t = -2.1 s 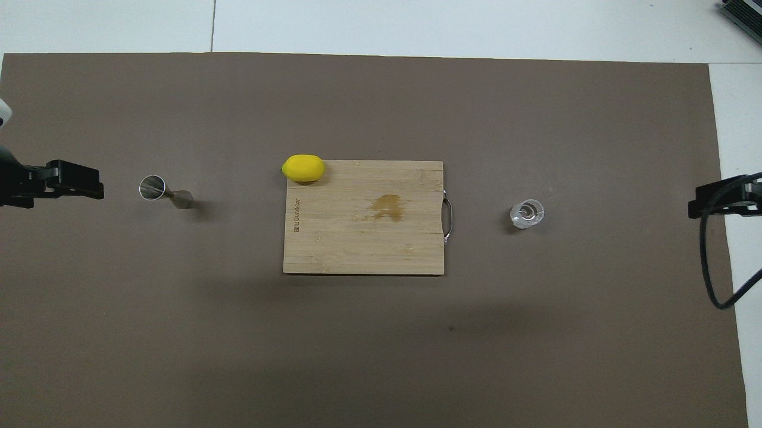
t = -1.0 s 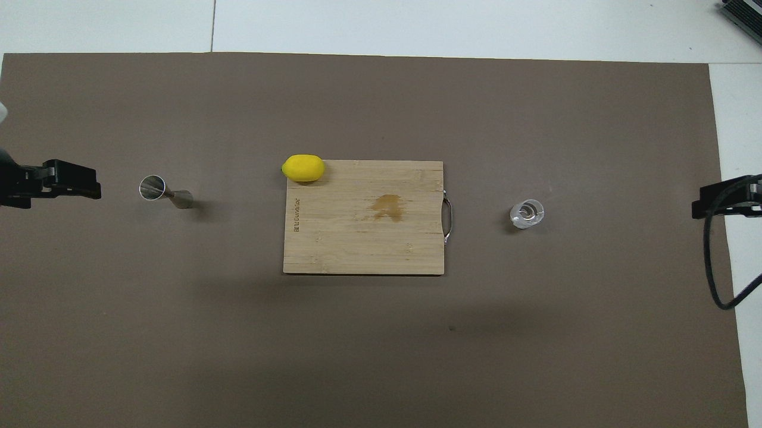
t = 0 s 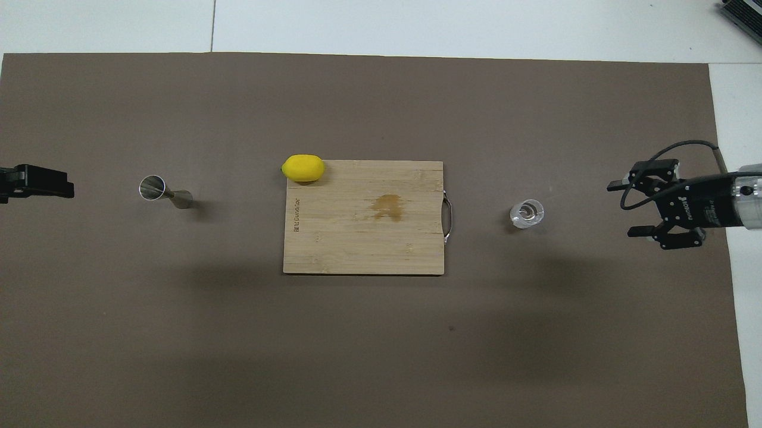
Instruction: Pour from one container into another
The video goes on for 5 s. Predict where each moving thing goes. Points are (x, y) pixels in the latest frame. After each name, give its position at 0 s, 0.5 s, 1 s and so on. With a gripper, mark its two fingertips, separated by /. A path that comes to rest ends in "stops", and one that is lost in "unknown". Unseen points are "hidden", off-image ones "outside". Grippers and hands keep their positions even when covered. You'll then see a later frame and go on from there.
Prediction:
small clear glass: (526, 214) (526, 214) (526, 214) (526, 214) (526, 214) (526, 214) (526, 214) (526, 215) (525, 210) (524, 195) (527, 162)
robot's left gripper: (70, 180)/(14, 186) (62, 188)/(22, 184) (79, 192)/(58, 171) (95, 206)/(87, 169) (110, 219)/(107, 177) (133, 221)/(129, 179) (138, 216)/(134, 173) (150, 217)/(147, 172) (151, 212)/(147, 169) (159, 206)/(154, 163) (162, 198)/(158, 170)
robot's right gripper: (607, 222)/(600, 174) (589, 207)/(594, 155) (570, 212)/(576, 165) (553, 227)/(554, 186) (545, 239)/(545, 198) (535, 240)/(536, 200) (523, 239)/(523, 200) (522, 235)/(523, 201) (520, 227)/(520, 205) (517, 197)/(519, 174) (515, 175)/(520, 152)

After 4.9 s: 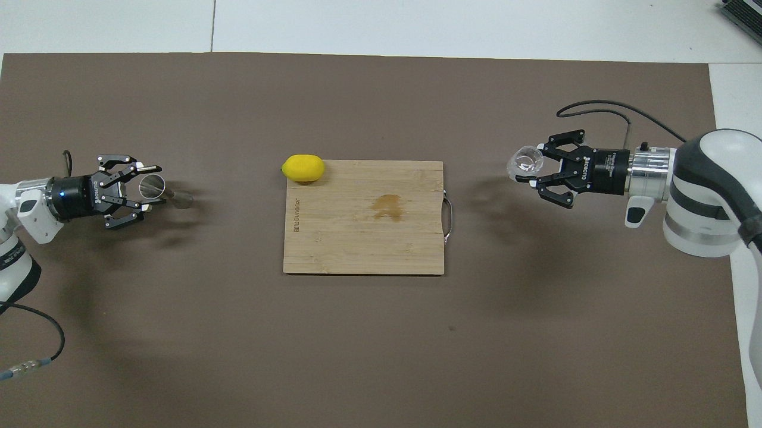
steel jigger: (164, 191) (165, 191) (182, 196) (208, 198) (255, 213) (291, 219) (296, 218) (351, 218) (375, 212) (390, 214) (393, 214)
small clear glass: (525, 164) (532, 153) (535, 152) (541, 157) (545, 165) (541, 169) (535, 176) (541, 174) (529, 175) (512, 174) (493, 178)
robot's left gripper: (161, 200)/(157, 167) (162, 195)/(159, 172) (178, 199)/(178, 175) (207, 201)/(209, 176) (255, 222)/(257, 195) (295, 225)/(296, 198) (316, 225)/(316, 197) (370, 224)/(368, 198) (387, 219)/(382, 193) (399, 221)/(393, 197) (401, 220)/(395, 196)
robot's right gripper: (515, 177)/(519, 154) (521, 165)/(527, 143) (522, 163)/(529, 141) (530, 169)/(535, 147) (535, 176)/(538, 153) (532, 182)/(535, 159) (526, 192)/(528, 167) (531, 187)/(534, 162) (517, 188)/(520, 163) (504, 187)/(507, 162) (482, 195)/(483, 169)

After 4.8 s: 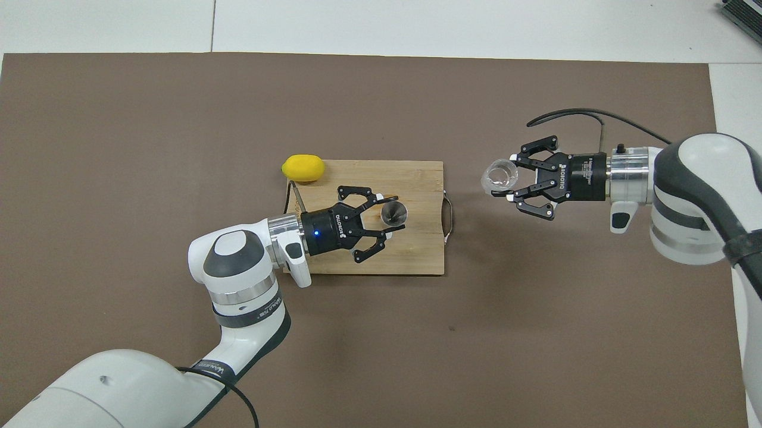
small clear glass: (499, 177) (482, 180) (464, 181) (442, 191) (421, 207) (419, 214) (423, 213) (423, 207) (416, 206) stops
robot's left gripper: (402, 220)/(396, 195) (400, 221)/(394, 197) (398, 225)/(389, 193) (385, 227)/(372, 183) (358, 229)/(346, 185) (312, 234)/(302, 188) (223, 251)/(220, 204) (142, 256)/(148, 207) (79, 255)/(95, 205) (56, 240)/(69, 186) (54, 227)/(44, 172)
robot's right gripper: (491, 191)/(493, 166) (473, 196)/(474, 171) (456, 195)/(457, 170) (442, 202)/(443, 176) (420, 218)/(418, 192) (420, 228)/(416, 203) (424, 224)/(421, 199) (421, 221)/(419, 195) (421, 220)/(418, 194) stops

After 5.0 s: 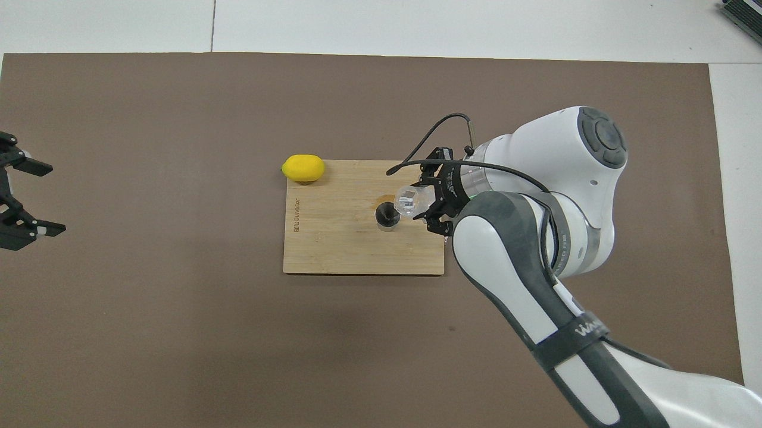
small clear glass: (412, 202) (414, 197) (409, 197) (407, 196) (405, 198) (405, 200) (404, 202) (402, 204) stops
robot's left gripper: (55, 227)/(43, 172) (70, 219)/(31, 185) (72, 211)/(24, 191) (67, 201)/(12, 201) (17, 203)/outside (47, 194)/outside (74, 186)/(2, 187) (84, 189)/(13, 189) stops

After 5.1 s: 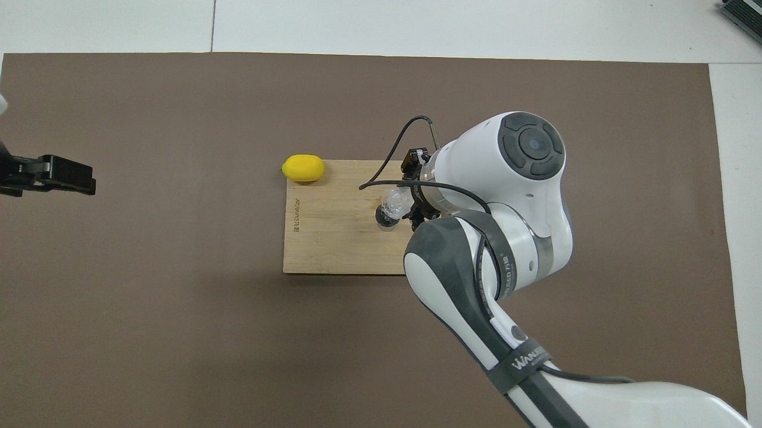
small clear glass: (396, 203) (414, 185) (487, 150) (513, 161) (527, 176) (526, 188) (532, 197) (532, 201) (531, 203) stops
robot's right gripper: (406, 212)/(401, 186) (430, 188)/(428, 160) (476, 167)/(477, 139) (512, 171)/(517, 146) (516, 193)/(518, 170) (520, 202)/(522, 179) (527, 209)/(529, 188) (526, 210)/(528, 188) (525, 211)/(528, 190) (522, 215)/(525, 194) (523, 228)/(525, 188)

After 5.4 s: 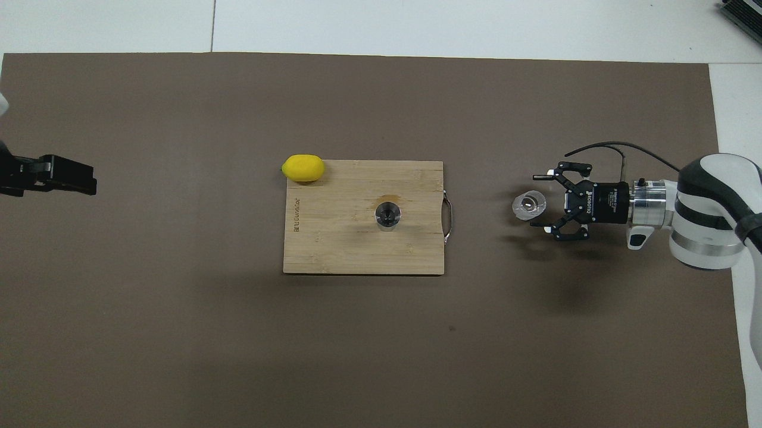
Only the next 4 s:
robot's right gripper: (526, 222)/(529, 180) (545, 223)/(539, 179) (590, 226)/(563, 190) (656, 216)/(612, 192) (726, 213)/(667, 192) outside/(716, 207) outside/(696, 215) (758, 232)/(685, 216) (738, 224)/(670, 211)

